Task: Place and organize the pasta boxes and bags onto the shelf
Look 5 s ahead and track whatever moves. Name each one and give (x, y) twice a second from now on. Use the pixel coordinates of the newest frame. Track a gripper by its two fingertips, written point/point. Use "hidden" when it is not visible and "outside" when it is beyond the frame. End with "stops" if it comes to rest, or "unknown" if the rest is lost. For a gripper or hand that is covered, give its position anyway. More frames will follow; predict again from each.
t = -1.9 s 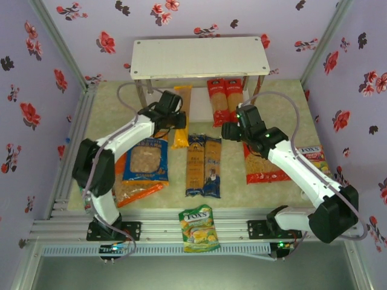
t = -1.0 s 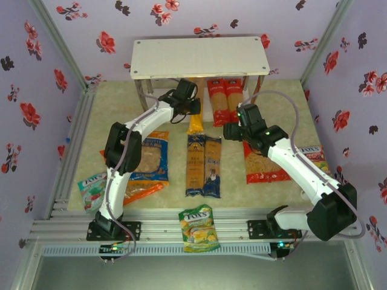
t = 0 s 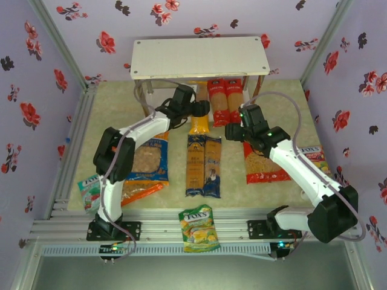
dark blue-edged spaghetti pack: (195, 166) (195, 166) (195, 166) (193, 165) (189, 165) (185, 164) (184, 164) (184, 164) (184, 163) (183, 166) (181, 170)
robot's left gripper: (196, 105)/(207, 106) (184, 141)/(200, 146) (181, 165)/(198, 168) (185, 167)/(202, 170) (187, 169)/(204, 171) (177, 170)/(191, 171) (172, 170)/(191, 174) (173, 171)/(191, 175) (175, 172)/(185, 174) (180, 173)/(186, 175) (174, 179)/(179, 180)
robot's right gripper: (230, 129)/(248, 129) (232, 133)/(250, 133) (225, 155)/(241, 156) (223, 158)/(239, 160) stops

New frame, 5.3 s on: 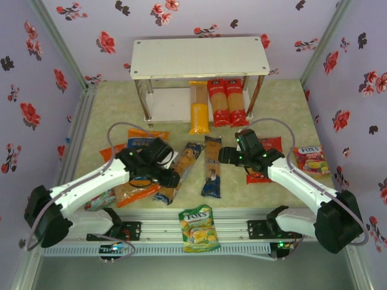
dark blue-edged spaghetti pack: (180, 173) (180, 144) (180, 109) (182, 103) stops
robot's left gripper: (172, 181)/(177, 182) (167, 148)/(172, 148) (175, 118)/(180, 118) (177, 114)/(182, 114) (179, 112)/(184, 112) (177, 110)/(187, 110) (166, 103)/(186, 105) (196, 146)/(216, 157) (201, 169)/(222, 177) (201, 172)/(220, 178) (202, 172)/(210, 174)
robot's right gripper: (222, 155)/(238, 157) (222, 150)/(238, 152) (222, 143)/(238, 144) (224, 143)/(241, 144) (225, 142)/(242, 144) (226, 142)/(242, 144) (227, 143)/(243, 145) (228, 147)/(245, 149) (234, 146)/(252, 148) stops

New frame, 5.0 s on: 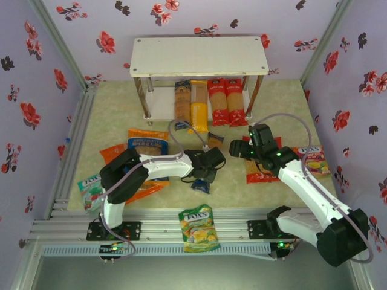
blue-ended spaghetti pack: (208, 163) (204, 165) (198, 163) (186, 141) (175, 120) (165, 103) stops
robot's left gripper: (202, 172)/(210, 175) (199, 173)/(203, 175) (191, 171)/(195, 173) (161, 134)/(165, 134) (162, 117)/(166, 117) (164, 111)/(168, 111) (162, 111)/(169, 111) (157, 108)/(175, 108) (160, 110)/(178, 111) (127, 141)/(147, 140) (117, 150)/(137, 146)
robot's right gripper: (234, 147)/(253, 150) (234, 147)/(252, 150) (234, 146)/(252, 149) (234, 143)/(252, 146) (233, 143)/(251, 146) (231, 143)/(250, 146) (231, 144)/(249, 146) (231, 143)/(249, 146) (231, 144)/(249, 146) (193, 163)/(207, 162) (166, 173)/(179, 173)

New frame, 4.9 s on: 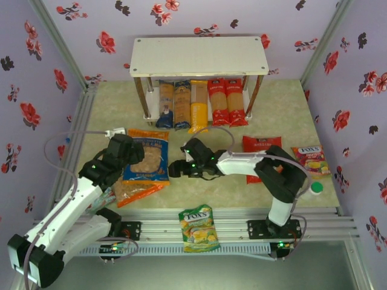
blue orecchiette bag: (146, 157) (146, 157) (149, 158) (171, 159) (196, 161) (204, 162) (204, 162) (204, 162) (204, 162) (206, 162) (208, 162)
orange pasta bag: (131, 172) (131, 172) (131, 172) (131, 172) (131, 172) (131, 172) (130, 172) (130, 172) (130, 172) (143, 170) (165, 165)
robot's right gripper: (171, 173)/(185, 174) (156, 172)/(168, 173) (161, 175)/(162, 175) (189, 167)/(189, 167) (221, 171)/(222, 171) (221, 168)/(233, 168) (172, 176)/(185, 173) (152, 186)/(164, 183) (146, 184)/(153, 183) (165, 178)/(166, 178) (184, 176)/(185, 177)

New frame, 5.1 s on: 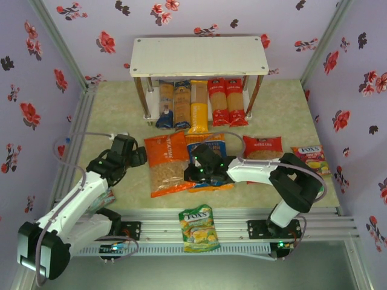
red short-pasta bag: (265, 159) (265, 159) (265, 159) (262, 159) (255, 158) (252, 157) (253, 158) (252, 156) (253, 155) (258, 160) (267, 112)
robot's left gripper: (121, 156)/(140, 152) (127, 155)/(146, 152) (136, 153)/(157, 151) (136, 151)/(157, 149) (136, 151)/(157, 150) (136, 151)/(157, 150) (137, 150)/(158, 149) (137, 151)/(158, 150) (137, 150)/(158, 149) (138, 150)/(158, 149) (138, 147)/(158, 146)
robot's right gripper: (186, 177)/(187, 177) (197, 156)/(213, 155) (253, 152)/(276, 156) (255, 158)/(276, 165) (243, 158)/(262, 164) (239, 160)/(259, 165) (241, 161)/(262, 164) (239, 162)/(259, 163) (247, 160)/(250, 160) (252, 163)/(254, 163) (279, 138)/(281, 138)

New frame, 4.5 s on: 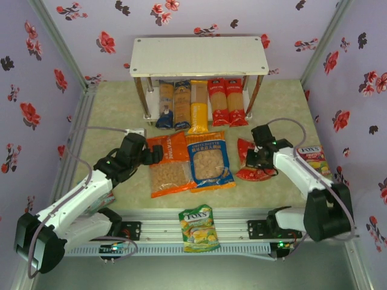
red short-pasta bag: (258, 160) (267, 112) (276, 64) (253, 46) (247, 42) (244, 50) (244, 53) stops
robot's left gripper: (138, 150)/(158, 149) (138, 147)/(158, 146) (138, 138)/(159, 137) (138, 136)/(160, 136) (138, 137)/(159, 136) (137, 137)/(158, 136) (136, 137)/(159, 136) (136, 137)/(158, 137) (135, 140)/(157, 139) (138, 144)/(160, 145) (148, 165)/(169, 166)
robot's right gripper: (253, 163)/(254, 163) (280, 137)/(281, 138) (271, 69)/(273, 69) (251, 48)/(252, 48) (243, 47)/(244, 46) (239, 47)/(255, 46) (238, 56)/(258, 56) (234, 56)/(259, 56) (248, 31)/(277, 34) (256, 95)/(284, 96) (234, 153)/(256, 153)

